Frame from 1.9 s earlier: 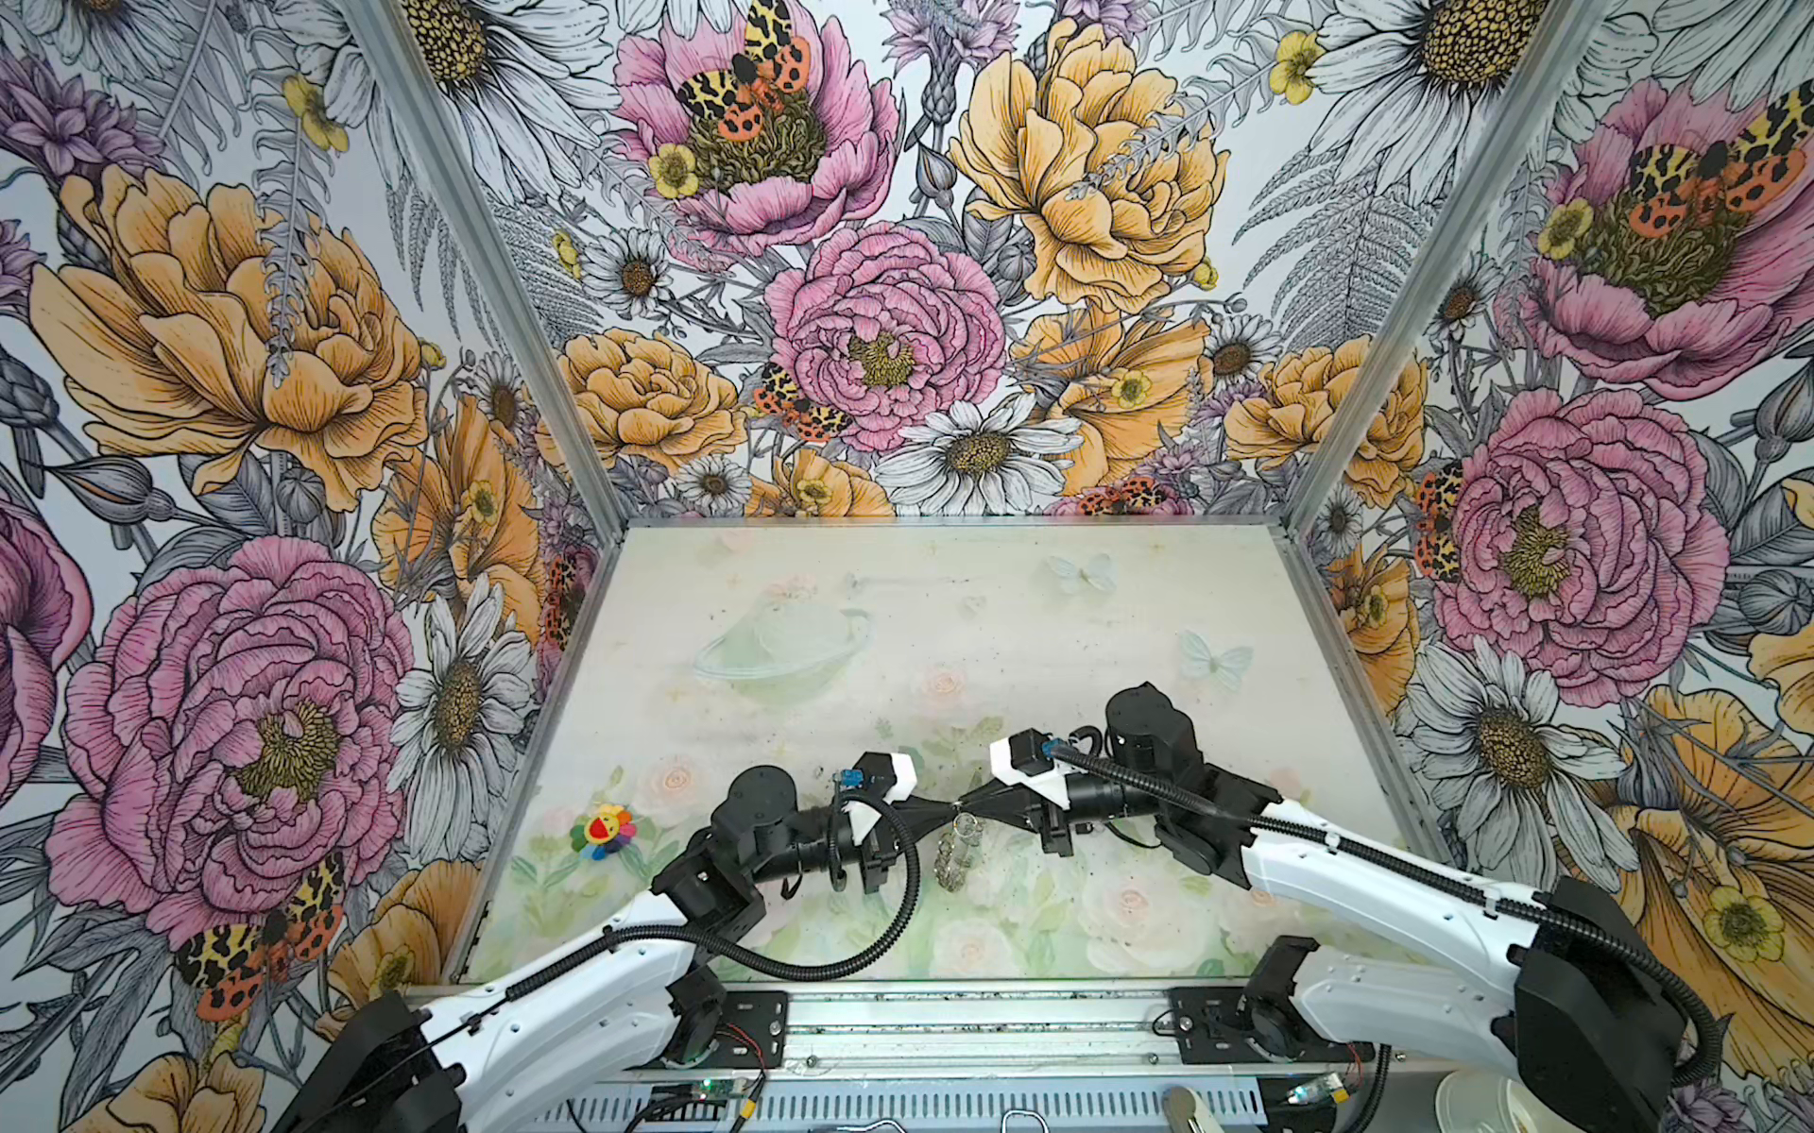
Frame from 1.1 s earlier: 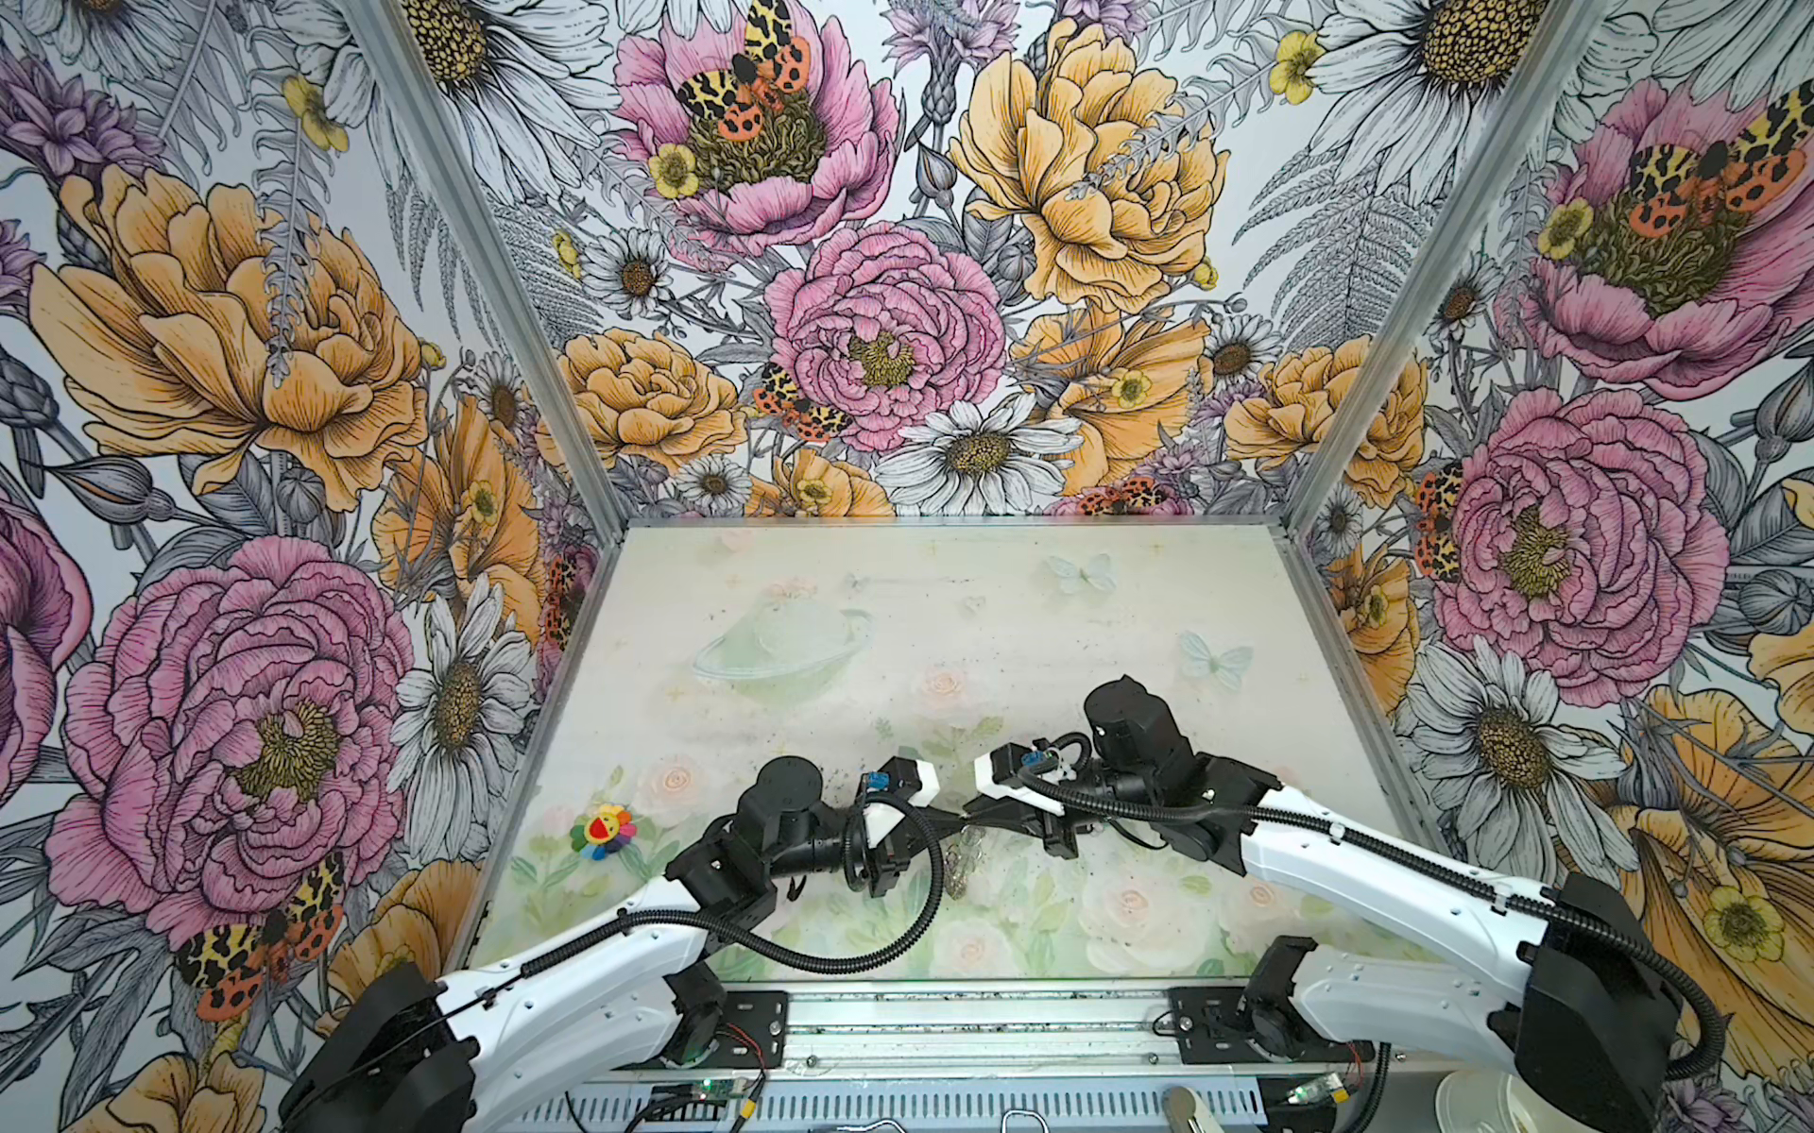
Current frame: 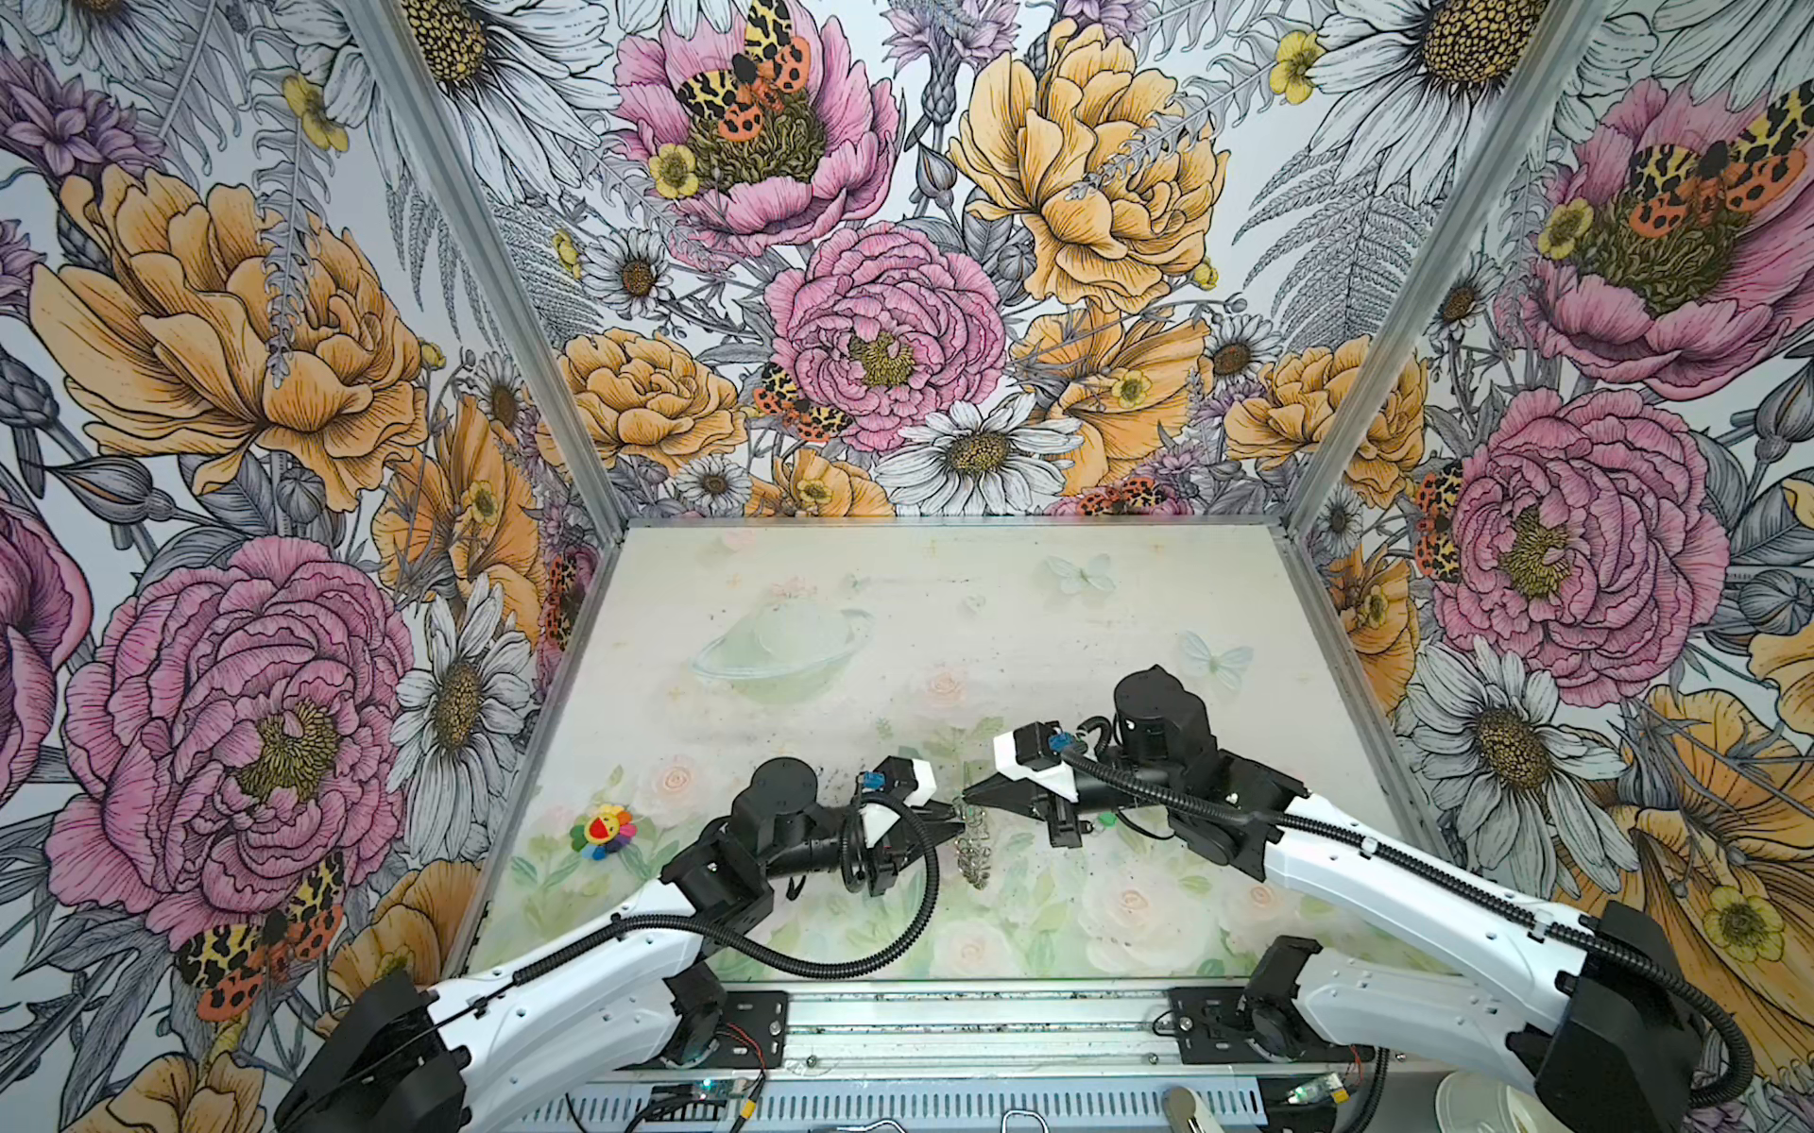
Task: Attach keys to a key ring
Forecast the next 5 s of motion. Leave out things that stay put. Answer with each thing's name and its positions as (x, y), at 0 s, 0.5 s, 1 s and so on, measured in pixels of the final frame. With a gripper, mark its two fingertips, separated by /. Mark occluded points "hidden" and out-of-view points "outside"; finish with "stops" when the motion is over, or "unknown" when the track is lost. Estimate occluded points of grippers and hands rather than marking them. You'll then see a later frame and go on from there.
metal key ring holder with small rings: (972, 844) (966, 844) (955, 841) (964, 832) (958, 818) (950, 808) stops
robot's left gripper: (960, 813)/(964, 827) (951, 799)/(957, 820) (953, 804)/(956, 810) (956, 804)/(956, 804) (951, 780)/(951, 780) (938, 772)/(939, 772) (925, 762)/(936, 778) (921, 764)/(939, 783) (926, 780)/(957, 801) (910, 770)/(938, 786) (928, 781)/(940, 788)
robot's right gripper: (964, 797)/(964, 796) (967, 795)/(967, 794) (966, 797)/(966, 796) (961, 785)/(961, 785) (951, 755)/(951, 754) (948, 751)/(948, 751) (949, 760)/(949, 760) (952, 755)/(952, 755) (941, 751)/(942, 750) stops

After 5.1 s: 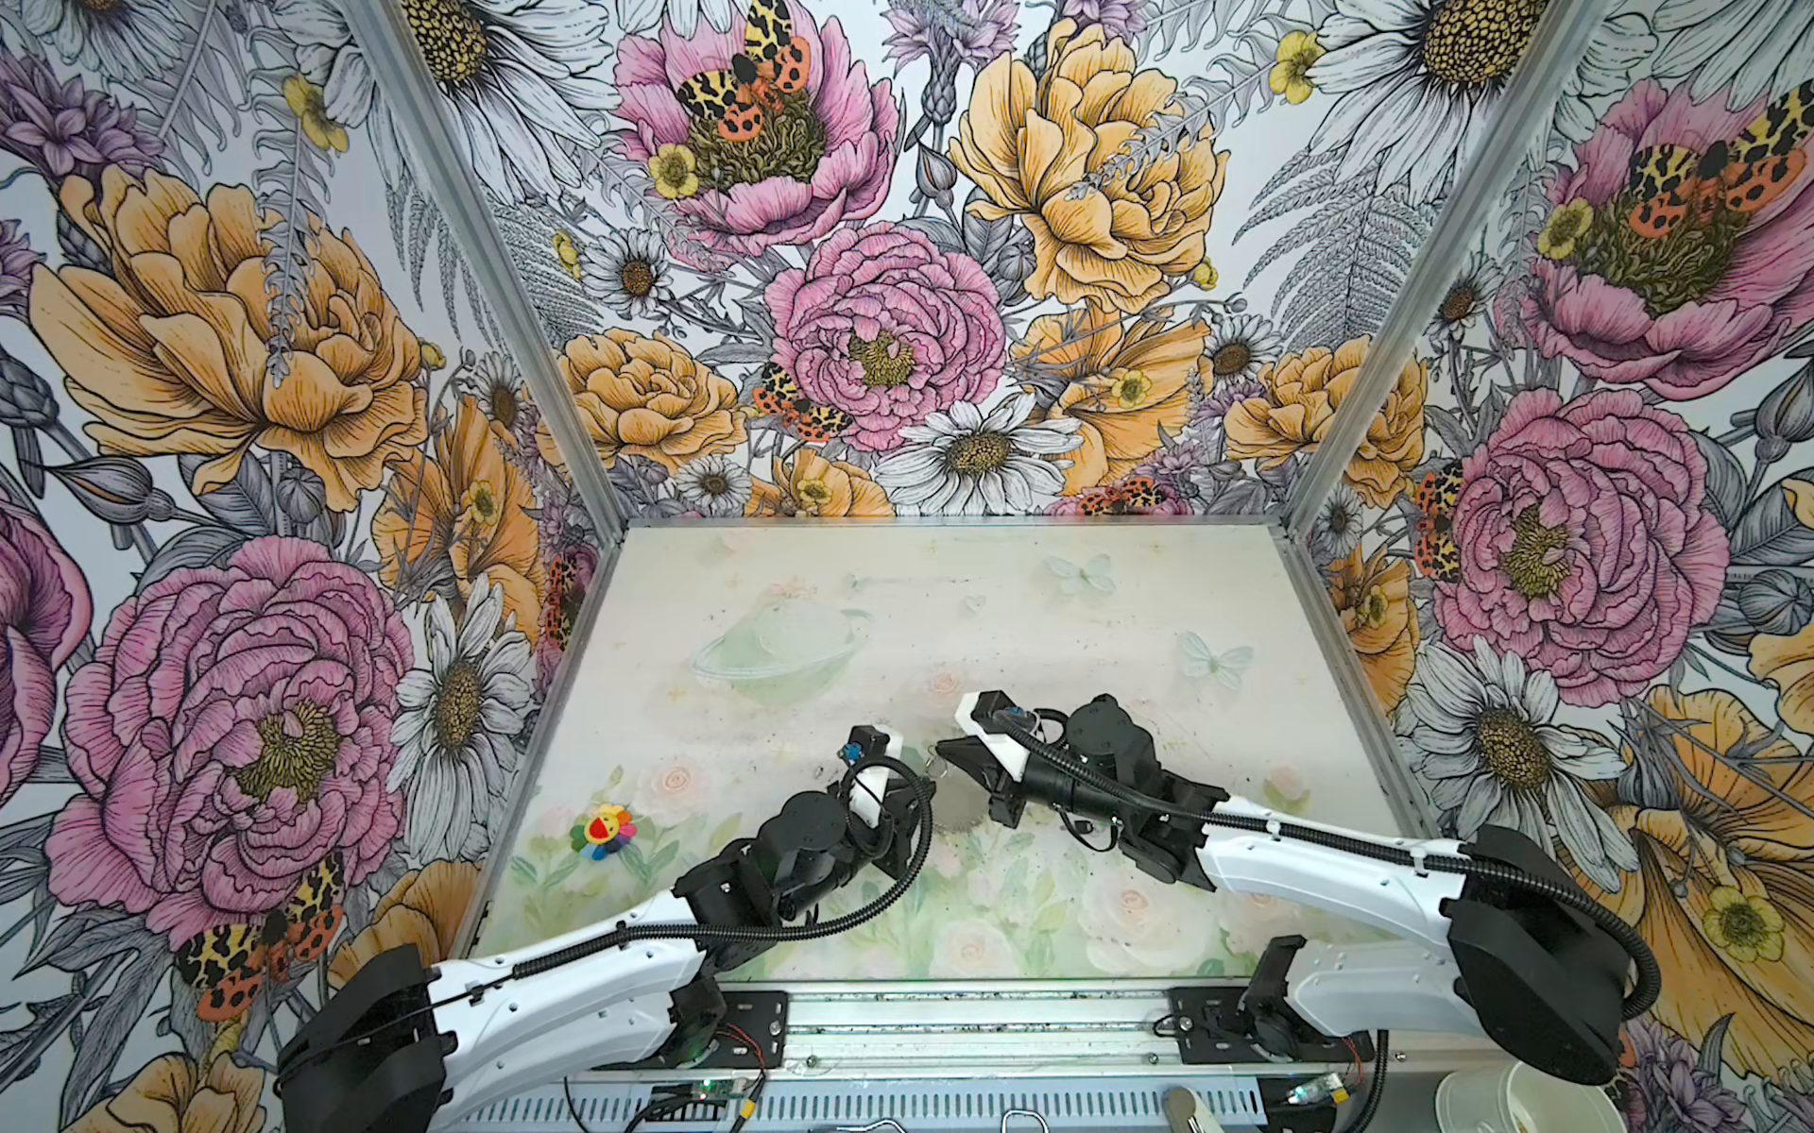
green-headed key: hidden hidden hidden (1108, 816) hidden hidden (924, 759) hidden hidden hidden (961, 779)
robot's left gripper: (927, 782)/(934, 787) (929, 783)/(932, 786) (927, 785)/(930, 787) (918, 777)/(922, 779) (916, 770)/(919, 772) (918, 767)/(922, 769) (919, 768)/(922, 770) (920, 768)/(923, 770) (923, 773)/(926, 775) (918, 759)/(938, 774) (881, 743)/(900, 759)
robot's right gripper: (938, 747)/(939, 746) (940, 743)/(941, 742) (950, 731)/(961, 717) (958, 737)/(970, 726) (935, 748)/(948, 742) (927, 748)/(942, 744) (923, 754)/(934, 751) (925, 754)/(930, 753) (930, 756)/(930, 756) (937, 756)/(938, 756) (965, 761)/(965, 760)

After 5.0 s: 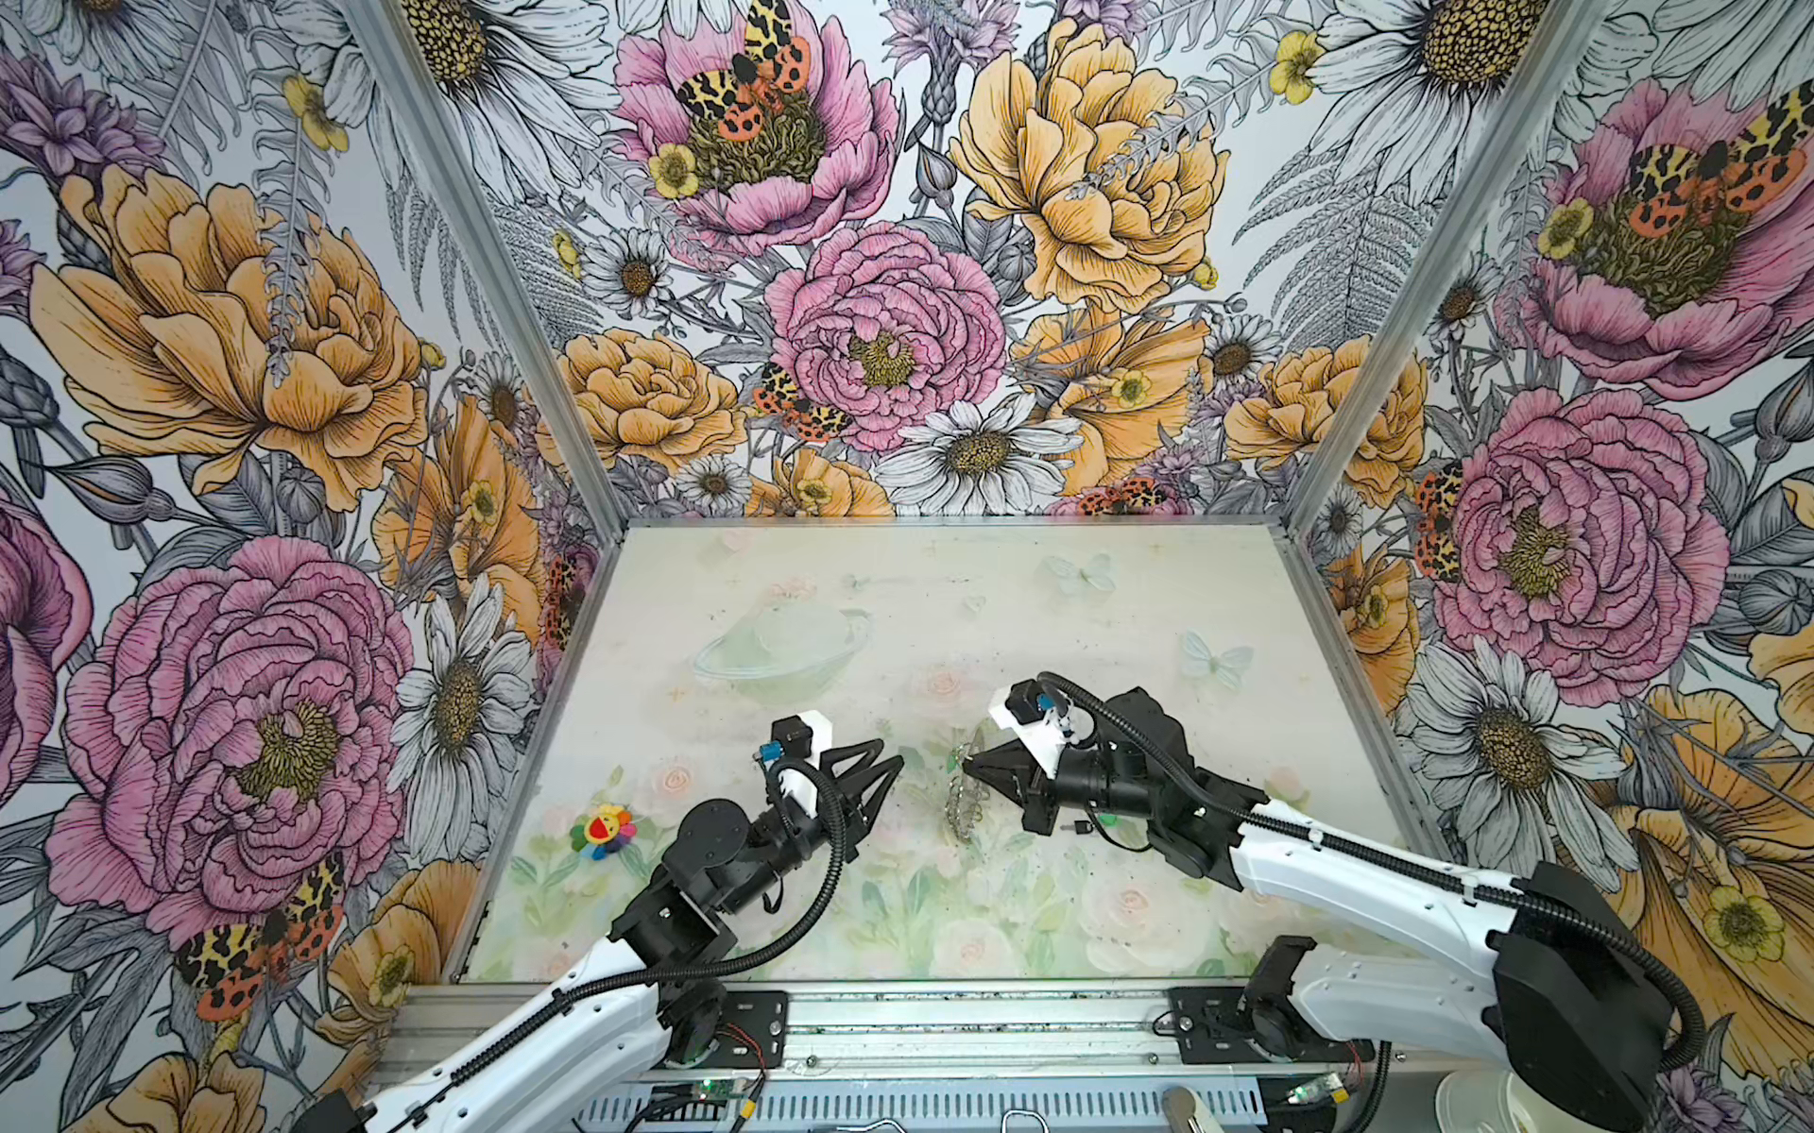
metal key ring holder with small rings: (966, 799) (949, 836) (958, 842) (958, 853) stops
robot's left gripper: (884, 745)/(902, 760) (932, 785)/(936, 792) (948, 806)/(950, 812) (955, 818)/(956, 820) stops
robot's right gripper: (965, 764)/(966, 763) (960, 785)/(960, 784) (958, 803)/(958, 802) (959, 814)/(959, 813) (959, 820)/(959, 820) (960, 816)/(960, 815) (965, 814)/(965, 808) (976, 811)/(977, 801) (976, 805)/(978, 790) (971, 821)/(971, 811) (973, 814)/(973, 813)

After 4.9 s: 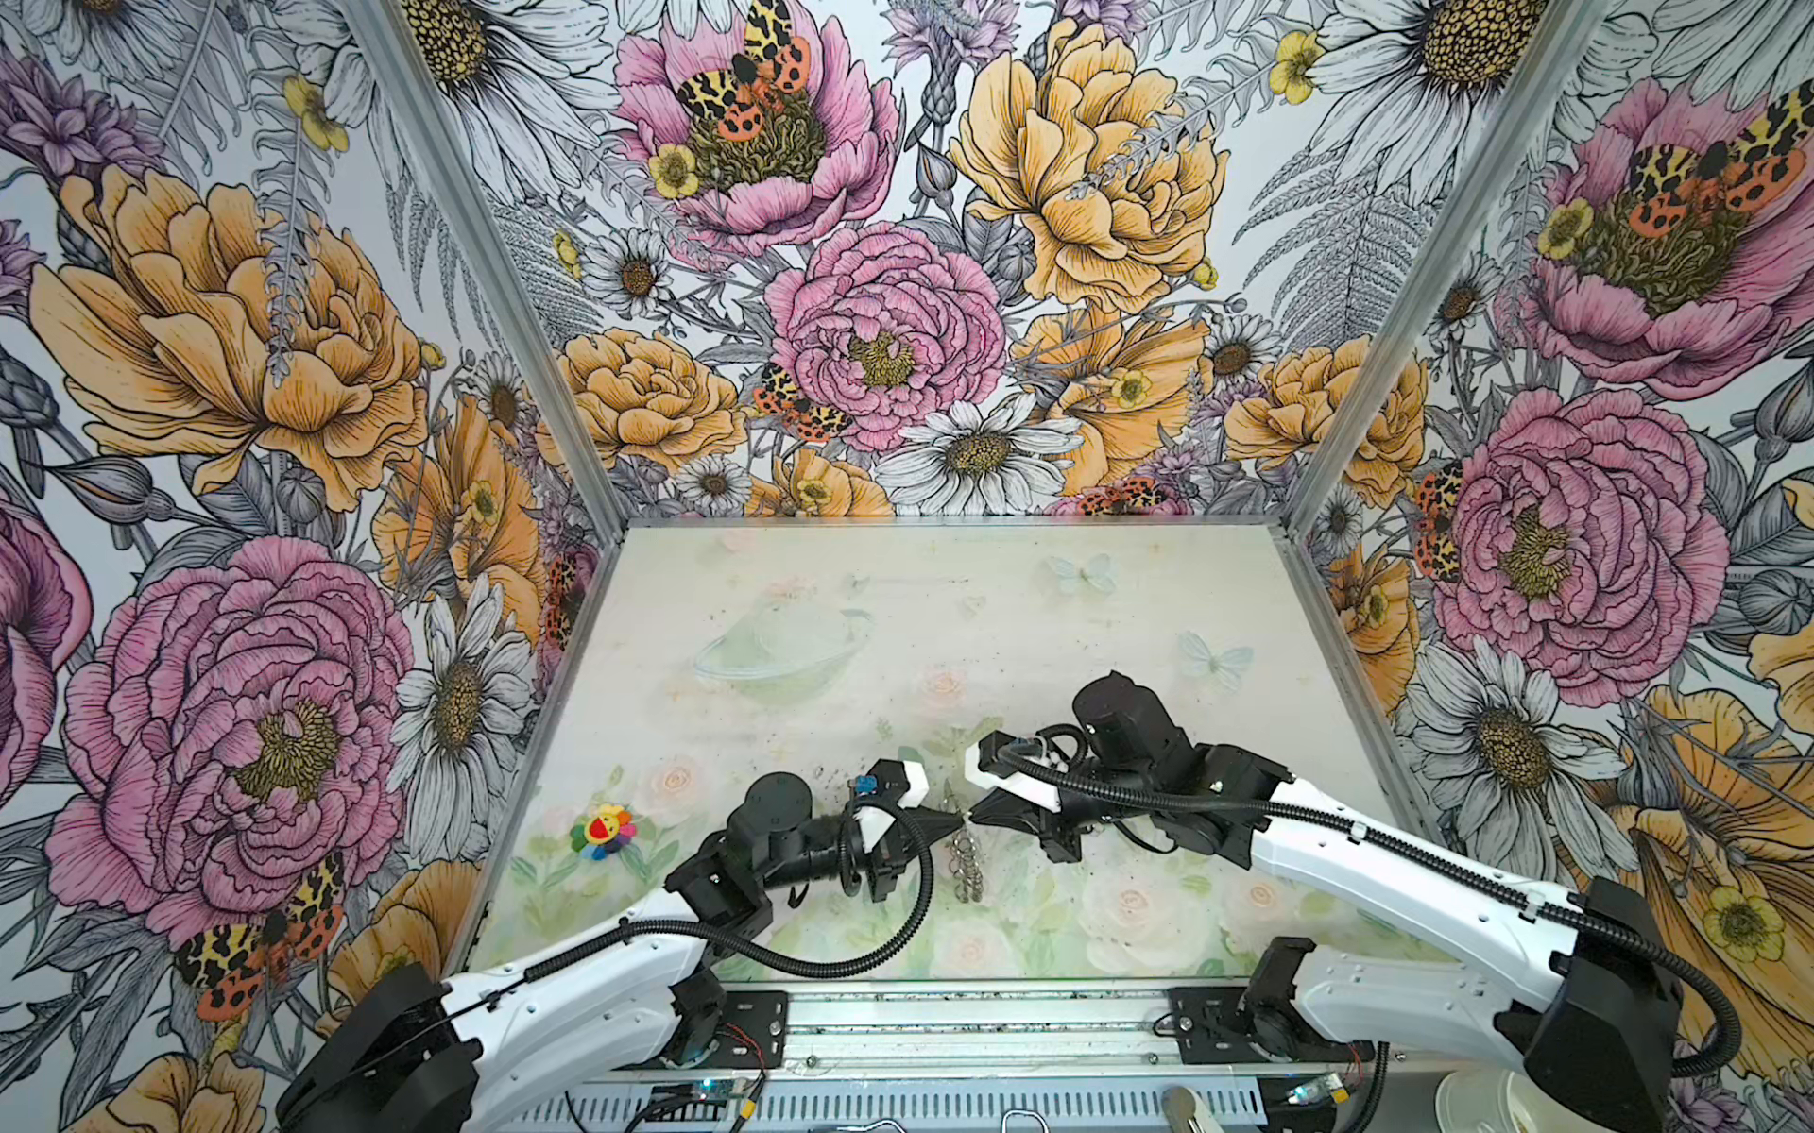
robot's left gripper: (961, 822)/(961, 822) (943, 806)/(947, 814) (944, 819)/(948, 829) (958, 826)/(962, 836) (957, 819)/(962, 830) (925, 792)/(930, 799) (939, 804)/(945, 814) (939, 801)/(946, 815) (940, 807)/(944, 816) (948, 813)/(948, 813) (970, 810)/(970, 810)

